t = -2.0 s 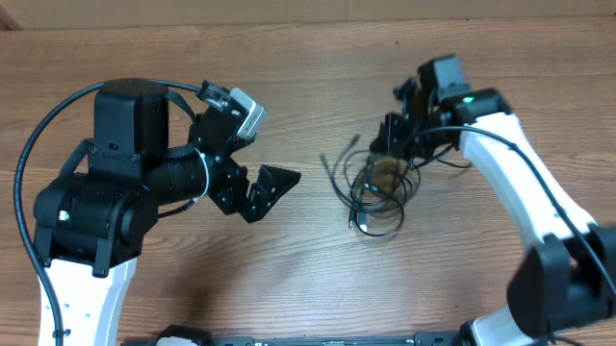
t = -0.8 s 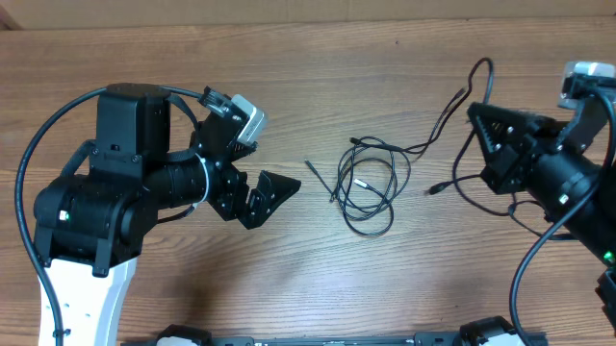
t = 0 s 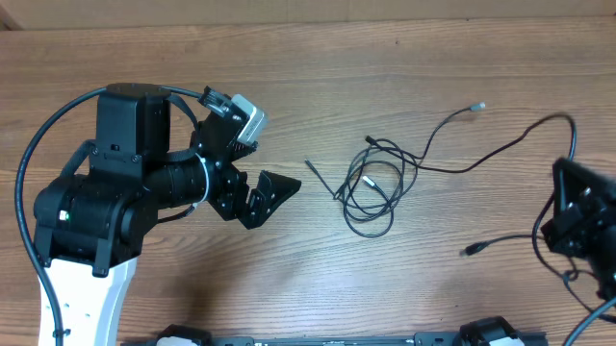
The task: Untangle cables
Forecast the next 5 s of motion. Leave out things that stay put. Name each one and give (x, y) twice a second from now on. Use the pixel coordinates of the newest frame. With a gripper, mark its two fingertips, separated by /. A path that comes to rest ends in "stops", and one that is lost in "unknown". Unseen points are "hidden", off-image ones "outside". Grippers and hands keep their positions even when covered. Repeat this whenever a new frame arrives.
black cable with large USB plug: (515, 187) (539, 211) (547, 199) (549, 197) (549, 199) (549, 201) (549, 203) (538, 200) (521, 195) (504, 189) (518, 188)
thin black cable with black plugs: (370, 181) (371, 181) (373, 182) (373, 183) (373, 183) (373, 183) (369, 178) (363, 174) (358, 173) (352, 171) (351, 171)
black cable with silver plugs: (389, 180) (389, 180) (392, 180) (393, 180) (393, 180) (393, 180) (389, 175) (383, 169) (376, 167) (369, 164) (368, 163)
robot's left gripper: (259, 148)/(299, 184) (262, 146)/(302, 181) (302, 147)/(339, 186) (344, 153)/(378, 182) (333, 153)/(371, 175) (342, 137)/(381, 158) (343, 130)/(381, 151) (290, 132)/(331, 143) (293, 145)/(333, 159) (294, 114)/(337, 136) (286, 127)/(330, 162)
robot's right gripper: (562, 165)/(562, 165) (604, 210)/(604, 210) outside outside outside outside outside (613, 183)/(613, 183) (611, 172)/(611, 172) (560, 127)/(560, 127) (598, 138)/(598, 138)

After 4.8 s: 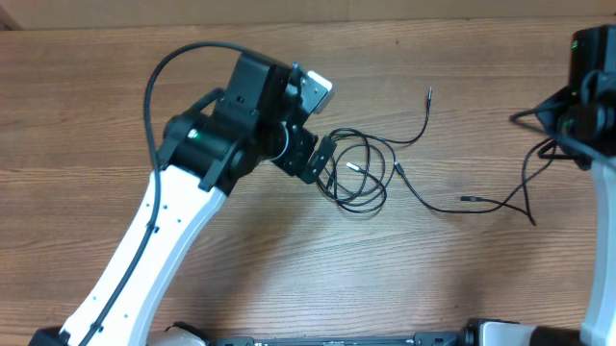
black cable with large USB plug: (500, 185) (545, 194) (566, 197) stops
robot's left gripper: (286, 120)/(331, 152) (289, 136)/(331, 175) (298, 141)/(335, 183) (301, 141)/(337, 185) (297, 152)/(333, 195) (293, 153)/(331, 194) (244, 146)/(299, 165) stops
robot's right gripper: (574, 129)/(574, 129) outside outside outside outside (575, 89)/(611, 123) (426, 97)/(470, 107) (395, 123)/(429, 112) (379, 142)/(402, 123) (378, 144)/(389, 135) (395, 158)/(395, 158)

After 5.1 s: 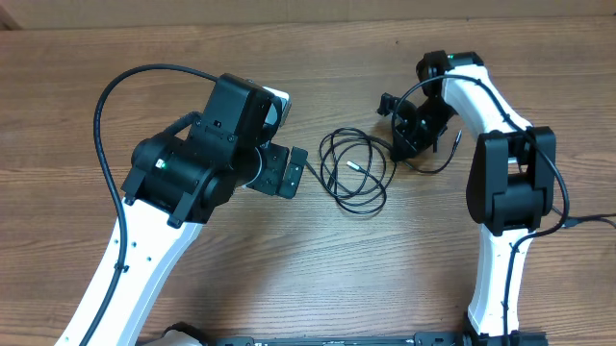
thin black cable with black plugs: (352, 172) (368, 165) (371, 136) (373, 141) (375, 145) (373, 150) (353, 154) (332, 159) (265, 173) (332, 149) (322, 159)
black cable with silver plugs: (375, 167) (390, 125) (399, 82) (394, 94) (389, 106) (381, 119) (361, 136) (342, 154) (262, 120) (337, 101) (333, 115)
robot's left gripper: (243, 146)/(298, 164) (242, 146)/(297, 164) (242, 146)/(297, 164) (242, 146)/(297, 164) (251, 134)/(306, 152) (338, 131)/(341, 134) (334, 127)/(334, 127) (299, 115)/(299, 115) (249, 89)/(249, 89) (318, 69)/(318, 69) (334, 70)/(334, 70)
robot's right gripper: (397, 157)/(397, 157) (417, 64)/(417, 64) (455, 17)/(455, 17) (437, 34)/(437, 34) (425, 41)/(425, 41) (424, 42)/(424, 42) (433, 36)/(434, 36) (393, 64)/(430, 39) (384, 77)/(406, 47) (357, 98)/(374, 77) (324, 106)/(330, 85)

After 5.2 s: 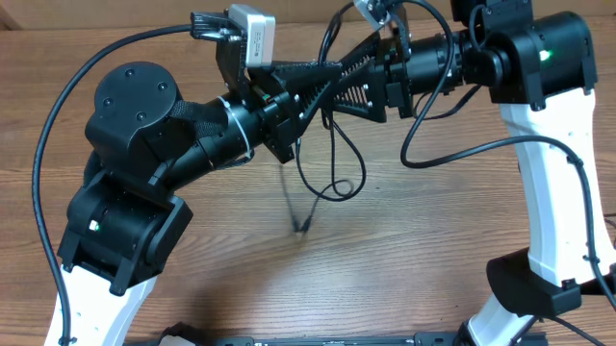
thin black cable with black plugs: (318, 163) (325, 161) (319, 163) (313, 165) (334, 162) (328, 165) (333, 160) (323, 164) (315, 157) stops
black cable with silver plugs: (331, 120) (332, 123) (331, 123) (330, 123) (329, 125) (335, 123) (335, 121) (325, 122) (315, 110) stops
robot's left gripper: (337, 71)/(337, 71) (342, 75)/(342, 75) (341, 72)/(342, 72) (341, 72)/(342, 72) (338, 67)/(338, 67) (340, 62)/(340, 62) (342, 64)/(342, 65) (327, 67)/(327, 67) (310, 57)/(310, 57) (311, 45)/(312, 45) (312, 46)/(312, 46)
robot's right gripper: (322, 101)/(328, 79) (322, 92)/(325, 81) (322, 93)/(325, 80) (322, 92)/(325, 81) (322, 90)/(323, 85) (321, 91)/(323, 81) (322, 86)/(322, 86) (324, 88)/(324, 88) (329, 99)/(334, 79) (324, 111)/(332, 91) (312, 117)/(317, 103)

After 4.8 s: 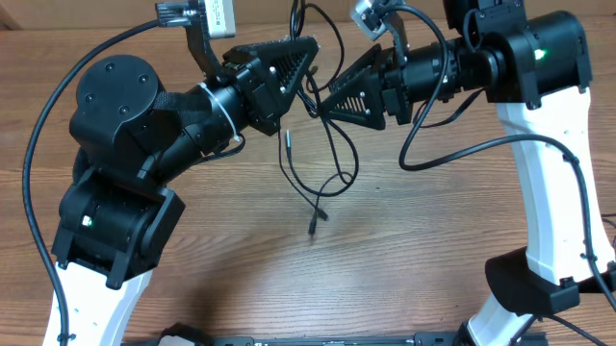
thin black cable with black plugs: (316, 159) (304, 159) (310, 148) (325, 159) (320, 152) (319, 162) (335, 142) (335, 156) (319, 173) (303, 190) (295, 193)
black cable with silver plugs: (321, 106) (313, 113) (314, 111) (318, 125) (327, 109) (336, 113) (340, 101) (342, 108) (311, 135) (280, 162) (264, 164)
robot's left gripper: (312, 46)/(312, 46) (316, 50)/(316, 50) (323, 49)/(323, 49) (315, 76)/(315, 76) (329, 53)/(329, 53) (343, 58)/(343, 58) (344, 56)/(344, 56) (310, 72)/(310, 72) (287, 93)/(287, 93) (223, 141)/(223, 141) (215, 145)/(216, 145)
robot's right gripper: (322, 112)/(330, 93) (309, 114)/(315, 100) (313, 108)/(313, 108) (354, 78)/(354, 77) (343, 99)/(359, 80) (320, 112)/(337, 90) (329, 100)/(329, 100) (339, 92)/(339, 92) (362, 73)/(362, 73) (478, 18)/(478, 18) outside

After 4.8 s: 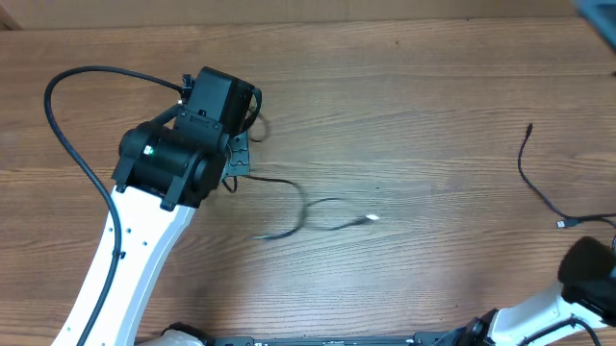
thin black cable with black plugs: (294, 200) (297, 182) (300, 163) (274, 125) (273, 132) (264, 141) (261, 158) (320, 143) (397, 133) (431, 130) (448, 129)
black cable with silver plugs: (262, 178) (267, 143) (271, 108) (255, 85) (255, 92) (242, 110) (223, 136) (238, 143) (239, 141) (209, 132) (157, 150)
robot's left gripper: (215, 148)/(216, 148) (244, 121)/(244, 121) (238, 60)/(238, 60) (235, 22)/(235, 22) (237, 29)/(237, 29) (221, 51)/(221, 51) (189, 80)/(189, 80) (202, 126)/(203, 126) (185, 131)/(185, 131) (164, 128)/(165, 128) (94, 124)/(94, 124)
robot's right gripper: (596, 6)/(596, 6) (574, 23)/(575, 29) (389, 83)/(421, 68) (304, 139)/(328, 116) (268, 178)/(283, 160) (261, 198)/(271, 182) (266, 199)/(266, 199) (320, 113)/(320, 113) (468, 68)/(468, 68) (491, 69)/(491, 69) (547, 77)/(547, 77)

